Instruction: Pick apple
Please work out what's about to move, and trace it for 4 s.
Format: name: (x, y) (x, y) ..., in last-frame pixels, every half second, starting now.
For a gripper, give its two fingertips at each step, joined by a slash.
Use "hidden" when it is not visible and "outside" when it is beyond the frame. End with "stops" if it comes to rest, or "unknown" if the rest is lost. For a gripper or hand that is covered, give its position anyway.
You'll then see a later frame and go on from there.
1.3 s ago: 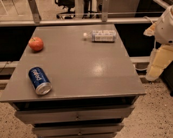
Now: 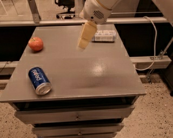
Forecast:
robot gripper with yellow fingers: (80, 50)/(81, 16) (74, 49)/(78, 16) (49, 46)/(62, 19) (30, 43)/(46, 23) (21, 44)/(38, 28) (23, 48)/(38, 32) (24, 50)/(38, 37) (28, 48)/(36, 39) (31, 47)/(36, 40)

